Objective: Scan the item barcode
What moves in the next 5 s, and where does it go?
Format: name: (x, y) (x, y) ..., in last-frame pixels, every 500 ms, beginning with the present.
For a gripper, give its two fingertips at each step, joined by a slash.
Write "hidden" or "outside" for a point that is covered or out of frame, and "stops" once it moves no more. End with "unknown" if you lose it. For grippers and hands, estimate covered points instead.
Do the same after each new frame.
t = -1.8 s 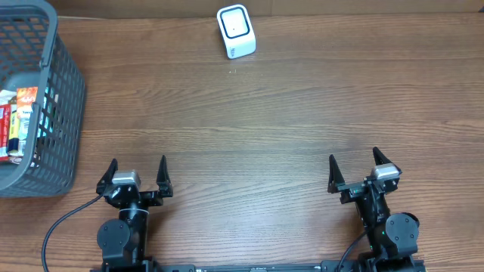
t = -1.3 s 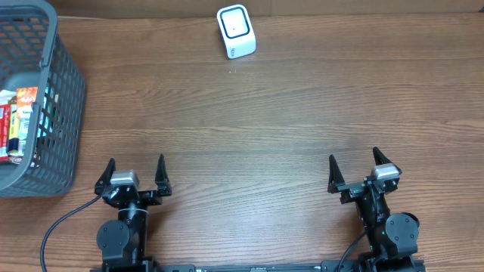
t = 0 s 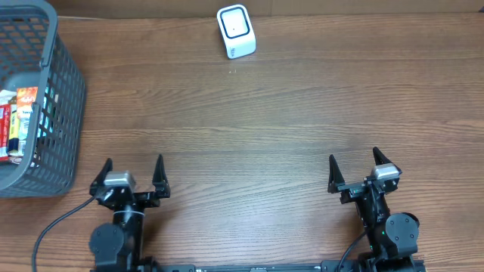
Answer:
robot's left gripper: (114, 160)/(155, 156) (98, 148)/(146, 145) (117, 135)/(160, 129) (130, 121)/(168, 110) (21, 75)/(74, 60) outside/(2, 85) outside/(17, 101) outside/(18, 110) outside/(21, 109) stops

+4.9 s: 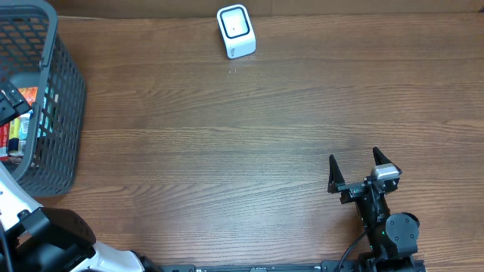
teal and orange snack packet: (29, 113) (29, 113) (29, 113) (29, 113) (29, 113) (29, 113) (29, 113) (20, 102) (6, 84) hidden (8, 66)
robot's left gripper: outside/(21, 109) outside/(23, 109) outside/(19, 104) outside/(22, 86) (15, 109)/(51, 97) (31, 121)/(64, 109) (37, 124)/(64, 114) (41, 123)/(59, 117) (2, 94)/(22, 86) outside outside/(19, 52)

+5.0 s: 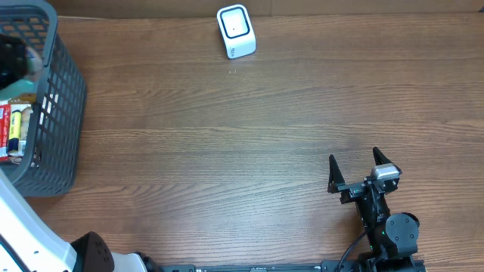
teal and orange snack packet: (8, 66) (85, 54) (196, 86) (259, 109) (289, 126) (309, 141) (306, 146) stops
robot's left gripper: outside/(19, 52) (89, 62)/(114, 55) (198, 83)/(220, 84) (273, 123)/(293, 128) (288, 137)/(307, 139) (290, 143)/(322, 148) (296, 125)/(333, 134) (278, 106)/(314, 121) (109, 9)/(160, 4) outside/(19, 47) outside

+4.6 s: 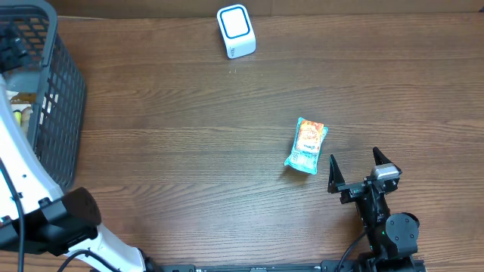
yellow highlighter: (14, 131) (14, 131) (14, 131) (14, 131) (14, 131) (19, 131) (21, 130) (21, 130) hidden hidden (5, 104)
red stick packet: hidden hidden (4, 132) hidden hidden hidden (11, 130) hidden hidden hidden (2, 102)
white and brown pouch: (26, 127) (26, 127) (26, 127) (26, 127) (26, 125) (26, 124) (26, 123) (27, 123) (26, 120) (20, 109) (14, 98)
robot's left gripper: outside/(7, 58) outside outside/(22, 120) (4, 140)/(42, 130) (19, 143)/(53, 130) (15, 140)/(50, 126) (6, 135)/(42, 121) (18, 140)/(51, 128) (34, 134)/(38, 133) (16, 113)/(19, 112) (6, 101)/(8, 100)

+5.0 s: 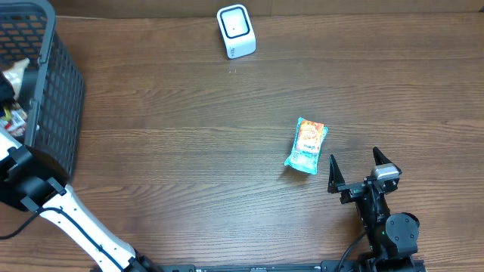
yellow highlighter: (5, 104) (54, 84) (103, 64) (213, 113) (257, 154) (274, 170) stops
red stick packet: (2, 102) (50, 85) (98, 68) (207, 114) (250, 156) (245, 169) stops
white and brown pouch: (14, 98) hidden hidden (35, 114) stops
robot's left gripper: (6, 101)/(8, 100) outside (90, 53)/(93, 52) (222, 118)/(224, 118) (254, 153)/(260, 154) (231, 153)/(267, 156) (158, 73)/(202, 68) outside/(14, 38) outside/(2, 99) (17, 130)/(48, 108) (42, 137)/(73, 119)

